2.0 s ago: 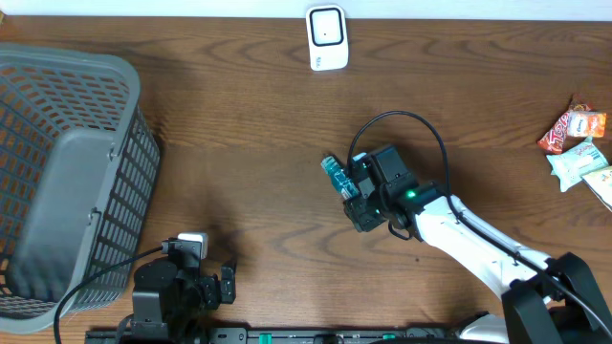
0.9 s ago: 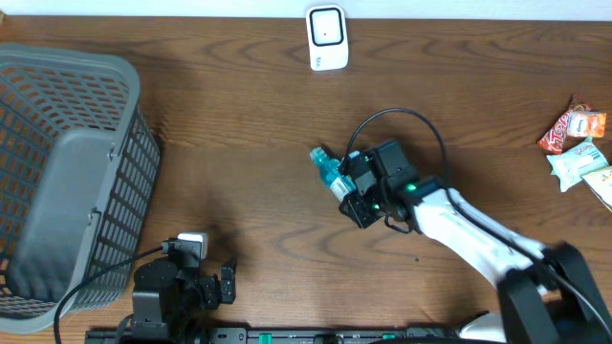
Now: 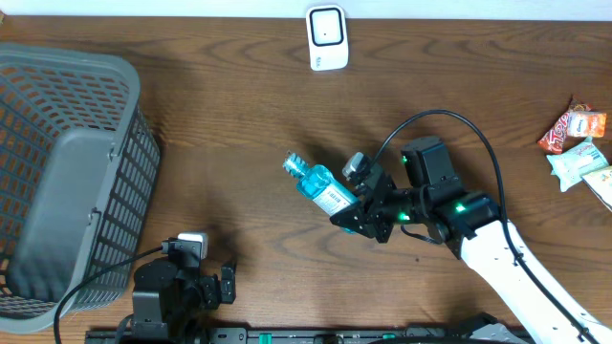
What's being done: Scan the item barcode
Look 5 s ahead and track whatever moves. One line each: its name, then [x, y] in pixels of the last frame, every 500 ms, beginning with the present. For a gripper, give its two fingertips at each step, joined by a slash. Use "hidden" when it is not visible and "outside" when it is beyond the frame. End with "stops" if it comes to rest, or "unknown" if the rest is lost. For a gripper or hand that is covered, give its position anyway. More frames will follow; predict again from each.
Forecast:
blue mouthwash bottle: [323, 192] [333, 177] [334, 121] [331, 59] [328, 22] [344, 13] [382, 26] [486, 77] [565, 101] [561, 107] [557, 114]
red candy bar: [563, 126] [563, 126] [563, 126] [563, 126] [563, 126] [563, 126] [563, 126] [564, 127] [568, 130] [571, 132] [573, 135]
robot's right gripper: [333, 217]/[339, 207] [338, 213]/[344, 203] [341, 142]/[351, 133] [344, 84]/[355, 76] [338, 36]/[346, 27] [351, 24]/[358, 16] [377, 33]/[383, 25] [499, 100]/[509, 94] [526, 110]/[574, 110] [520, 21]/[581, 35] [531, 89]/[605, 104]

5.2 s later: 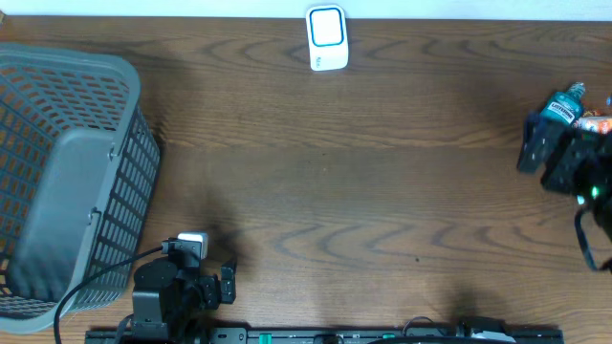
robot's right gripper: [530, 122]/[605, 138] [535, 201]/outside [552, 330]/outside outside [527, 238]/[600, 242] [489, 181]/[537, 187] [470, 181]/[509, 190] [471, 187]/[515, 202] stops

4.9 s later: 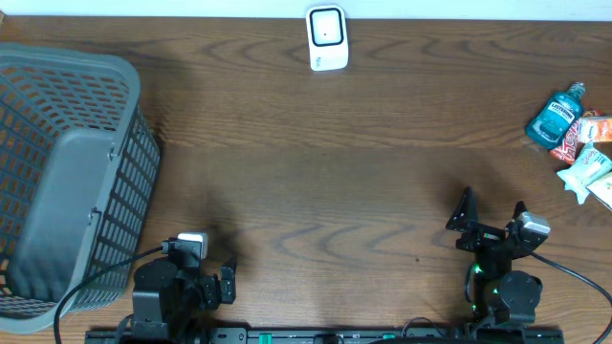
robot's left gripper: [187, 253]/[234, 260] [181, 193]/[232, 203] [177, 191]/[228, 201] stops

